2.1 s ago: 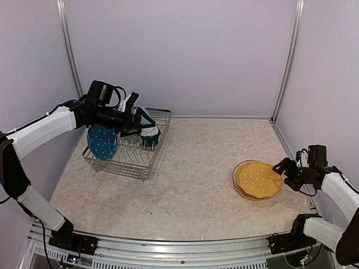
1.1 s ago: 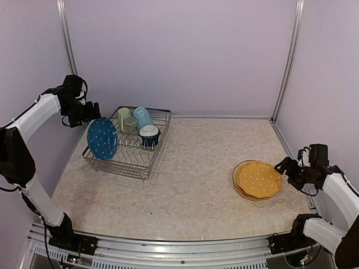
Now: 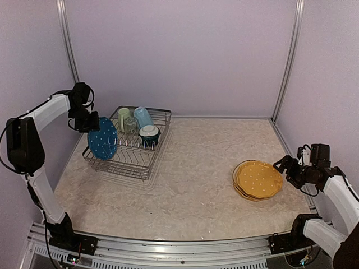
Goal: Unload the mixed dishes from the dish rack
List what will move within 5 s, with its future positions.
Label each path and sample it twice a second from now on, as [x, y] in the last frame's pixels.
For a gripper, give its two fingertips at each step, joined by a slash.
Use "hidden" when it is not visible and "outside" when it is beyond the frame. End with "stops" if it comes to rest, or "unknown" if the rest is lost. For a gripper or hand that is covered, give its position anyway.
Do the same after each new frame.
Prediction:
blue polka-dot plate: [102, 138] [102, 138] [103, 138] [104, 138] [105, 137] [103, 134] [105, 124] [120, 118] [148, 127] [169, 148] [178, 157]
robot's left gripper: [90, 131]/[99, 130] [91, 131]/[98, 130] [92, 131]/[97, 130] [95, 131]/[100, 131] [95, 129]/[100, 129] [91, 126]/[96, 127] [91, 119]/[95, 118] [102, 114]/[104, 112] [136, 126]/[138, 124] [159, 147]/[161, 145] [163, 151]/[165, 149]
robot's right gripper: [274, 165]/[286, 177] [274, 164]/[286, 176] [274, 164]/[286, 176] [274, 164]/[286, 175] [274, 164]/[285, 176] [274, 162]/[286, 174] [273, 161]/[286, 174] [269, 161]/[282, 173] [247, 144]/[260, 154] [192, 148]/[205, 156] [193, 149]/[198, 155]

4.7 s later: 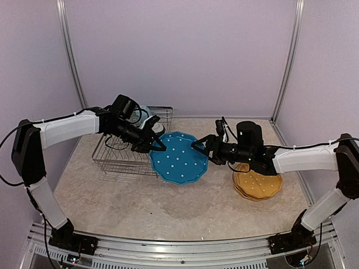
blue polka-dot plate: [179, 158] [178, 157] [188, 158] [224, 159] [263, 162] [264, 173] [263, 177] stops
robot's left gripper: [162, 151]/[165, 149] [162, 151]/[165, 149] [159, 149]/[169, 140] [137, 122]/[146, 107] [111, 101]/[115, 81] [108, 101]/[112, 80] [107, 102]/[110, 81] [104, 101]/[107, 81] [103, 104]/[109, 87] [114, 123]/[126, 112] [114, 124]/[132, 119]
robot's right gripper: [192, 145]/[200, 152] [192, 152]/[195, 156] [197, 155]/[198, 157] [236, 146]/[238, 149] [283, 165]/[285, 168] [281, 169]/[283, 172] [280, 173]/[282, 176] [274, 169]/[282, 179] [277, 161]/[289, 173] [278, 155]/[294, 166] [266, 154]/[284, 162]

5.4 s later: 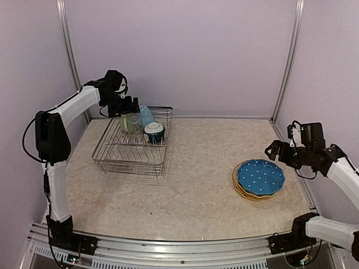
clear drinking glass: [135, 125] [135, 125] [135, 125] [135, 125] [134, 123] [133, 119] [135, 111] [148, 116] [157, 116] [160, 117] [163, 118]
robot's left gripper: [121, 116]/[140, 112] [126, 125]/[143, 124] [126, 124]/[142, 125] [129, 124]/[143, 125] [130, 123]/[142, 125] [126, 112]/[139, 113] [127, 108]/[139, 104] [141, 114]/[149, 106] [150, 118]/[156, 108] [154, 118]/[159, 109] [160, 120]/[164, 114]
robot's right gripper: [266, 151]/[284, 158] [266, 149]/[284, 156] [265, 151]/[283, 158] [265, 151]/[282, 158] [264, 151]/[281, 158] [262, 152]/[279, 160] [256, 143]/[271, 153] [208, 130]/[220, 141] [178, 110]/[184, 123] [174, 107]/[177, 117] [171, 111]/[171, 119]

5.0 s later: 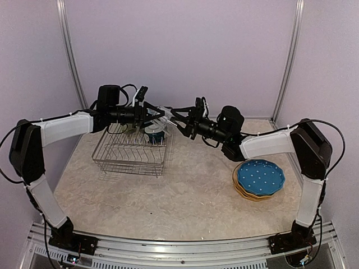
clear drinking glass: [163, 118] [173, 120] [195, 126] [227, 135] [254, 142] [251, 145] stops
robot's left gripper: [160, 120]/[164, 114] [162, 120]/[166, 113] [146, 117]/[158, 107] [143, 124]/[157, 113] [142, 123]/[157, 113] [142, 123]/[157, 113] [147, 122]/[163, 114] [144, 133]/[163, 130] [131, 154]/[151, 150] [126, 162]/[144, 162] [123, 166]/[141, 167]
robot's right gripper: [171, 111]/[171, 119] [175, 114]/[175, 114] [197, 119]/[197, 119] [228, 120]/[229, 120] [247, 142]/[247, 142] [244, 147]/[244, 146] [238, 146]/[248, 144] [237, 140]/[257, 136] [242, 141]/[264, 138] [242, 142]/[264, 139] [238, 145]/[260, 141]

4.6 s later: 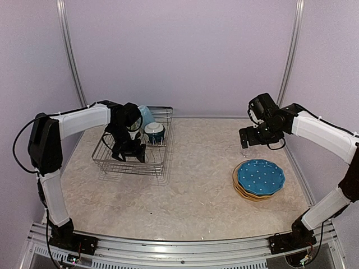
wire dish rack: [134, 141] [132, 146] [131, 152] [128, 160] stops
light blue mug: [145, 115] [144, 120] [143, 124] [141, 131] [140, 133] [140, 133] [140, 133] [140, 134] [140, 135] [140, 133] [136, 120]
light green mug: hidden hidden [123, 127] [121, 134] stops
dark teal and white bowl: [155, 132] [153, 137] [152, 142] [150, 151] [150, 154] stops
robot's left gripper: [126, 163]/[144, 163] [122, 166]/[141, 167] [119, 176]/[138, 177] [115, 191]/[136, 193] [108, 168]/[132, 166] [112, 126]/[131, 118] [126, 126]/[145, 121] [129, 131]/[148, 127] [131, 133]/[148, 130] [132, 132]/[148, 130] [130, 119]/[146, 117]
robot's right gripper: [241, 142]/[263, 139] [238, 145]/[260, 141] [237, 146]/[259, 141] [236, 145]/[258, 141] [234, 146]/[256, 142] [233, 144]/[256, 140] [234, 136]/[257, 133] [234, 134]/[257, 131] [234, 135]/[257, 133] [234, 135]/[256, 132] [231, 134]/[253, 132]

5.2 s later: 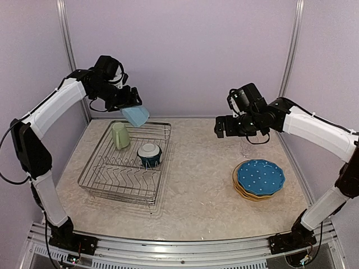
light blue mug: [135, 114] [137, 117] [139, 116] [142, 118] [144, 120] [148, 122] [154, 127] [168, 133] [199, 134] [222, 145] [227, 147]
robot's left gripper: [124, 108]/[141, 104] [128, 113]/[141, 105] [134, 115]/[142, 103] [139, 118]/[145, 105] [141, 119]/[147, 106] [143, 120]/[149, 107] [138, 114]/[146, 101] [127, 113]/[139, 102] [125, 111]/[137, 99] [127, 112]/[141, 103] [127, 113]/[141, 103]
robot's right gripper: [215, 130]/[238, 130] [171, 119]/[187, 127] [152, 113]/[156, 126] [153, 112]/[153, 120] [154, 117]/[153, 120] [157, 119]/[156, 119] [162, 125]/[162, 125] [170, 129]/[171, 129] [197, 133]/[198, 133] [220, 145]/[220, 145] [222, 147]/[222, 147]

